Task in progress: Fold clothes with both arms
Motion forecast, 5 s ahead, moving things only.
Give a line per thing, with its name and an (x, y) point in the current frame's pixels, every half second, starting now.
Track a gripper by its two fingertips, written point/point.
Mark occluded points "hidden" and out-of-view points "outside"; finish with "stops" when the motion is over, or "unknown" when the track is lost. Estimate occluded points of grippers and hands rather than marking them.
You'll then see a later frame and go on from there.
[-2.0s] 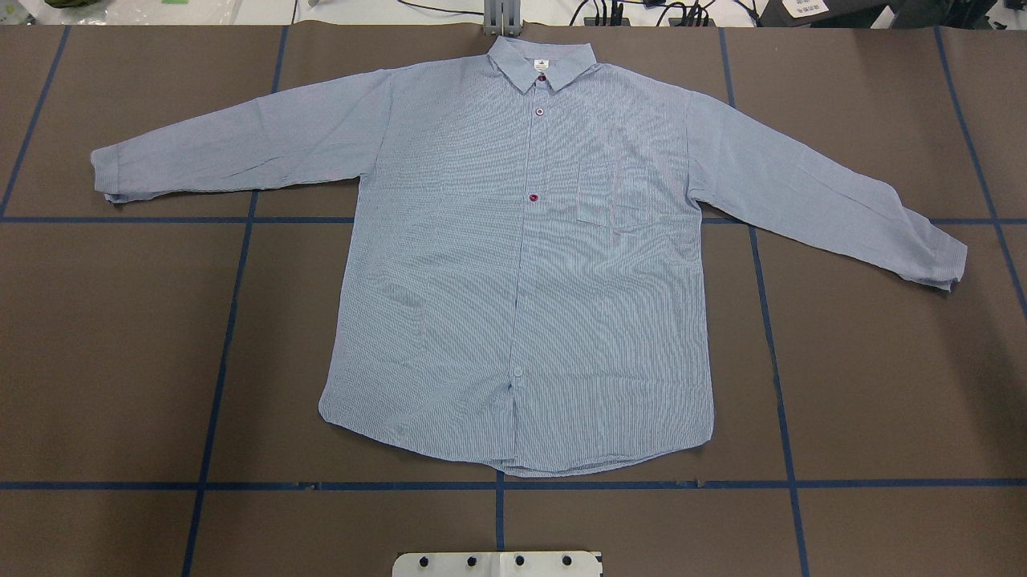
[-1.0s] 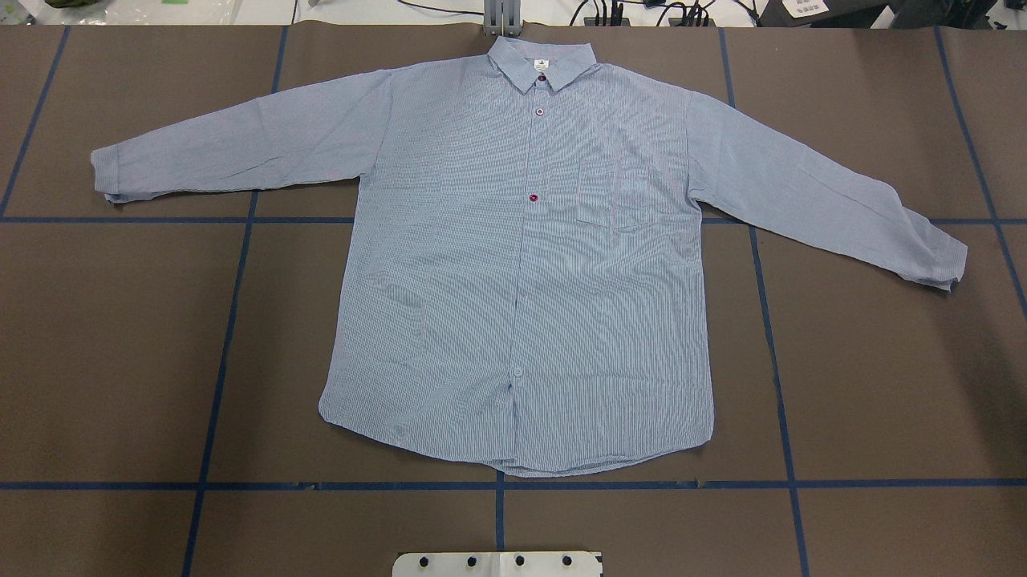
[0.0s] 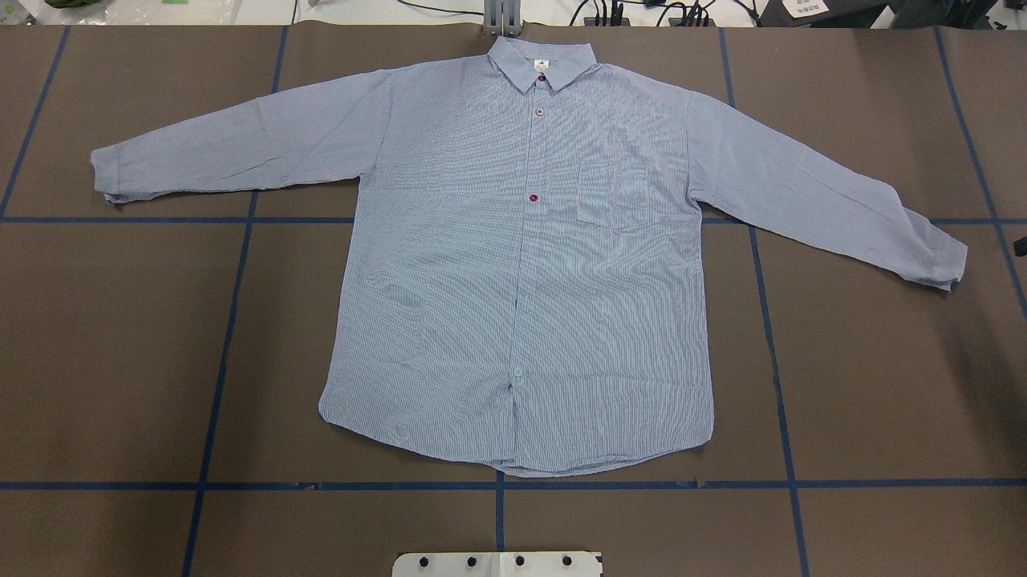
light blue striped shirt: (526, 250) (526, 250) (526, 250) (526, 250) (526, 250) (526, 250) (526, 250) (522, 250) (511, 250) (500, 250) (495, 250)
robot's right gripper: (1016, 253)/outside (972, 257)/(1021, 275) (942, 263)/(986, 279) (935, 259)/(978, 275) (933, 261)/(974, 276) (931, 268)/(970, 282) (934, 274)/(963, 285) (929, 265)/(930, 265) (821, 203)/(821, 203) (668, 150)/(669, 151) (552, 114)/(553, 114)

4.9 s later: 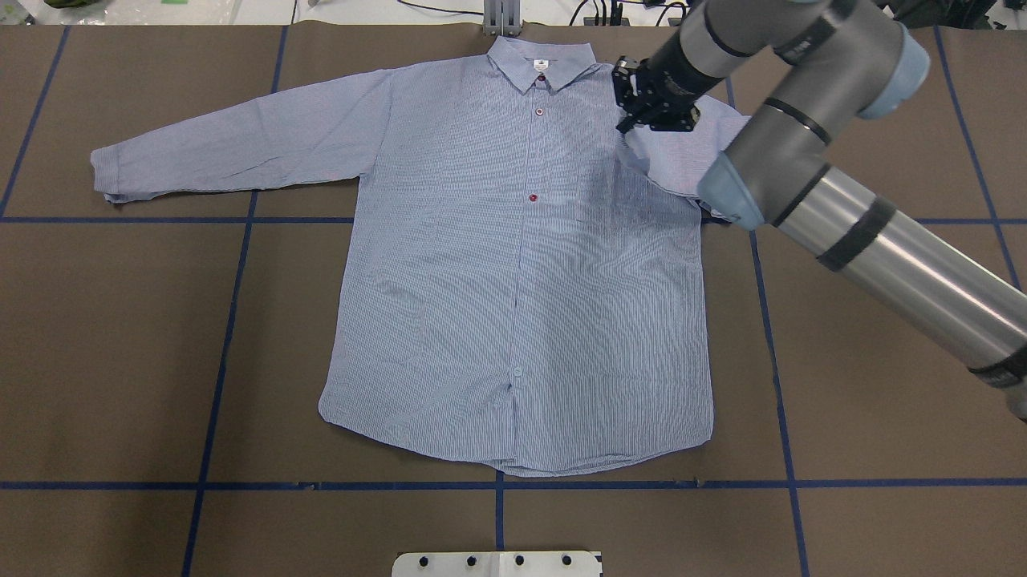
robot's left gripper: outside outside outside outside outside outside outside outside/(6, 189) (68, 193)/(112, 185) (93, 198)/(131, 192) (93, 201)/(125, 196)
robot's right gripper: (570, 116)/(570, 116) (500, 122)/(501, 122) (477, 127)/(477, 128) (452, 119)/(453, 119) (434, 128)/(443, 134) (393, 124)/(440, 157) (480, 119)/(529, 157) (612, 126)/(659, 163) (682, 141)/(729, 175) (691, 144)/(738, 179) (694, 139)/(740, 174)

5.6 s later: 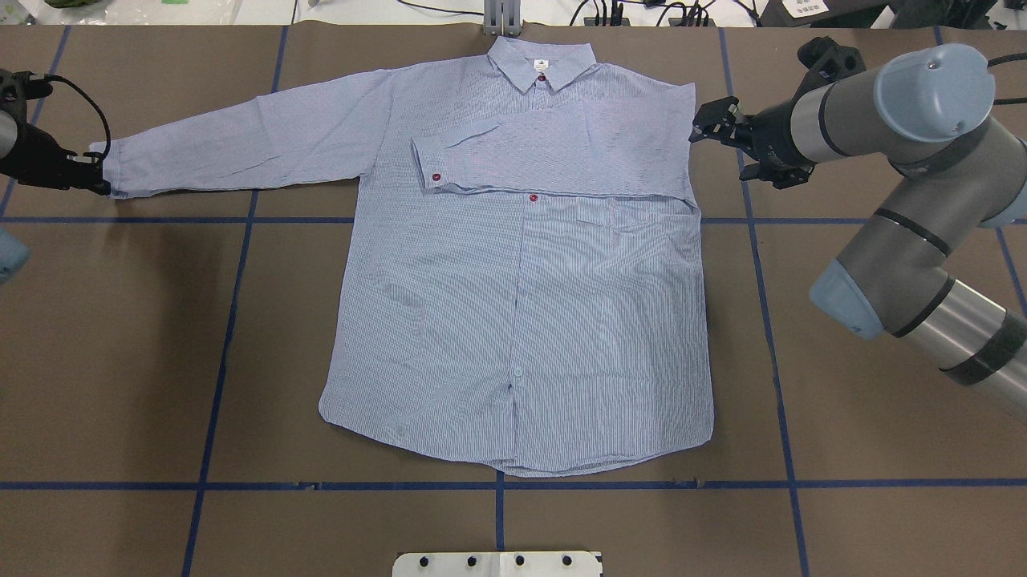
light blue striped shirt: (488, 252) (489, 252) (502, 255) (517, 262) stops
robot's left gripper: (104, 190)/(108, 190) (116, 156)/(116, 156) (230, 97)/(230, 97) (441, 129)/(441, 129) (558, 148)/(558, 148) (577, 177)/(579, 176) (585, 184)/(618, 165) (536, 209)/(587, 181) (437, 231)/(490, 215) (420, 233)/(473, 219) (412, 235)/(466, 221)
robot's right gripper: (694, 138)/(740, 173) (697, 142)/(743, 176) (749, 156)/(794, 190) (860, 137)/(909, 167) (896, 143)/(945, 173) (898, 144)/(947, 174) (889, 147)/(938, 176) (791, 203)/(839, 236) (737, 333)/(787, 369) (706, 416)/(753, 451) (677, 426)/(720, 458)

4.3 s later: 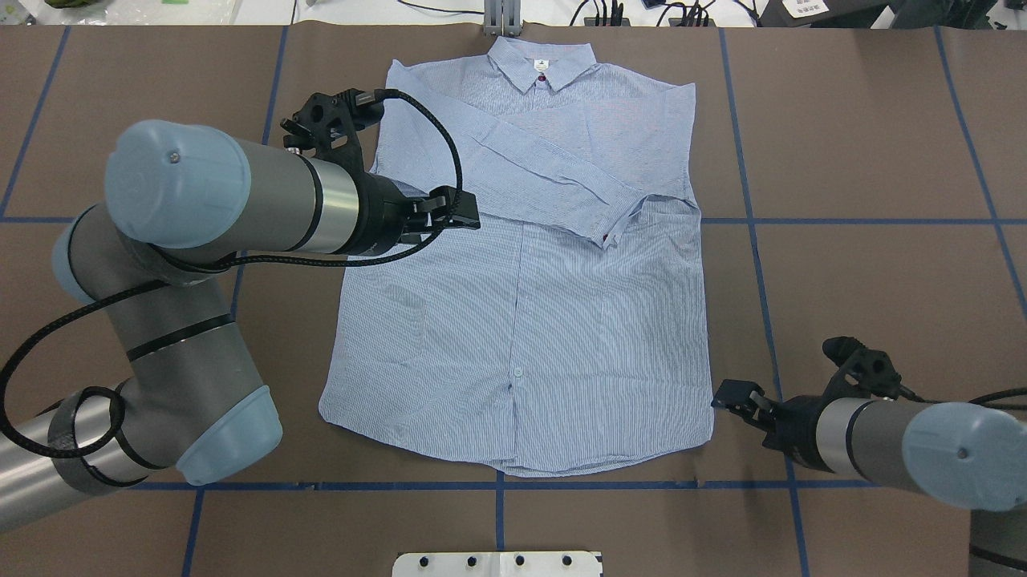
robot's left gripper: (421, 233)/(474, 220) (415, 234)/(469, 220) (410, 235)/(463, 221) (404, 236)/(457, 222) (403, 236)/(456, 221) (378, 263)/(431, 246) (309, 375)/(359, 359) (295, 400)/(337, 385) (303, 403)/(339, 391) (308, 405)/(340, 395) (313, 406)/(343, 397)
robot's right gripper: (717, 397)/(765, 433) (682, 426)/(727, 460) (680, 425)/(717, 452) (689, 424)/(719, 446) (695, 428)/(714, 442) (706, 434)/(707, 434) stops

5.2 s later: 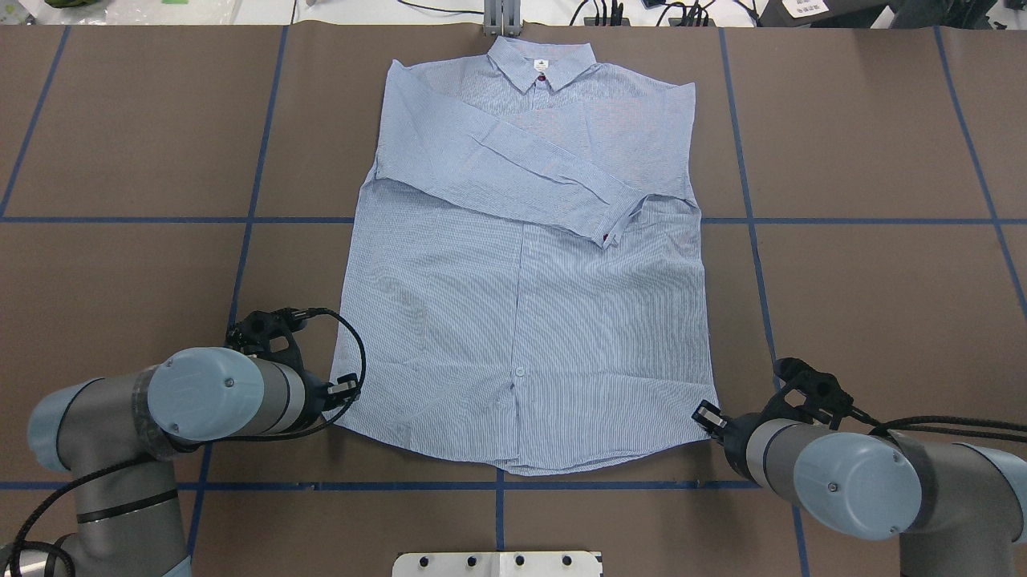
light blue striped shirt: (526, 266) (526, 266) (526, 266) (526, 266) (525, 270) (519, 285) (515, 329) (514, 328) (509, 281) (507, 245) (504, 223)
robot's left gripper: (316, 406)/(345, 397) (318, 406)/(342, 399) (318, 406)/(336, 400) (329, 403)/(329, 403) (332, 399)/(332, 399) (307, 421)/(307, 421) (321, 496)/(321, 496) (324, 479)/(324, 478) (299, 337)/(299, 337) (290, 270)/(290, 270) (294, 186)/(294, 186)
robot's right gripper: (713, 429)/(713, 429) (713, 426)/(714, 427) (713, 426)/(714, 427) (712, 426)/(713, 426) (714, 423)/(714, 424) (718, 437)/(719, 438) (708, 479)/(709, 479) (715, 453)/(715, 453) (724, 342)/(724, 342) (752, 263)/(753, 264) (708, 215)/(709, 216)

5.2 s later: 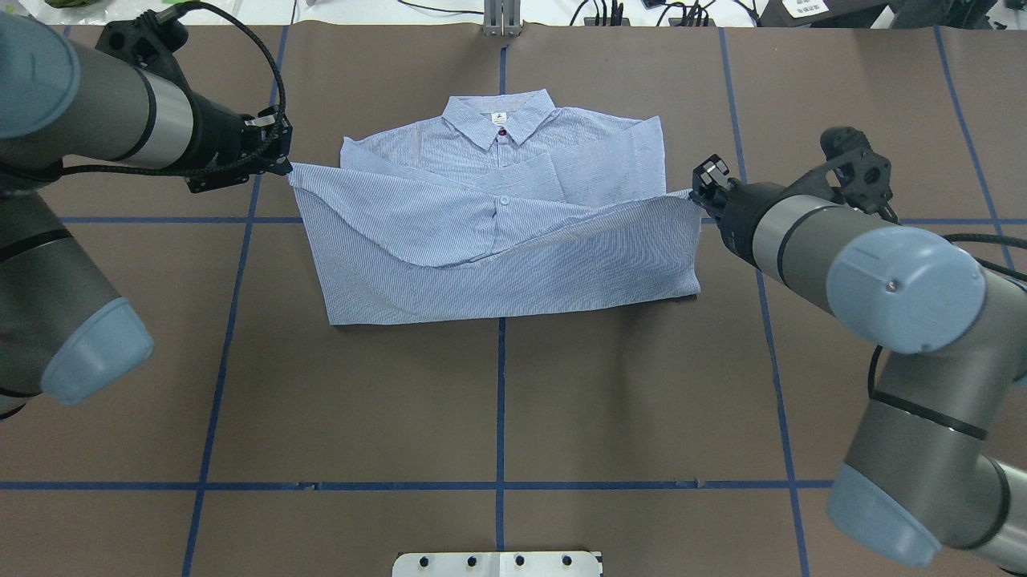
light blue striped shirt: (502, 215) (510, 212) (512, 210) (499, 203) (499, 194) stops
robot's left gripper: (287, 166)/(287, 166) (320, 141)/(320, 141) (331, 135)/(332, 135) (315, 129)/(315, 129) (295, 129)/(313, 124) (273, 120)/(325, 107) (263, 117)/(316, 102) stops
robot's right gripper: (697, 191)/(698, 192) (685, 139)/(685, 140) (657, 119)/(657, 119) (650, 108)/(650, 109) (655, 90)/(655, 91) (653, 79)/(661, 91) (660, 117)/(681, 150) (672, 204)/(694, 236) (662, 235)/(685, 267) (663, 248)/(681, 273) (666, 265)/(666, 266)

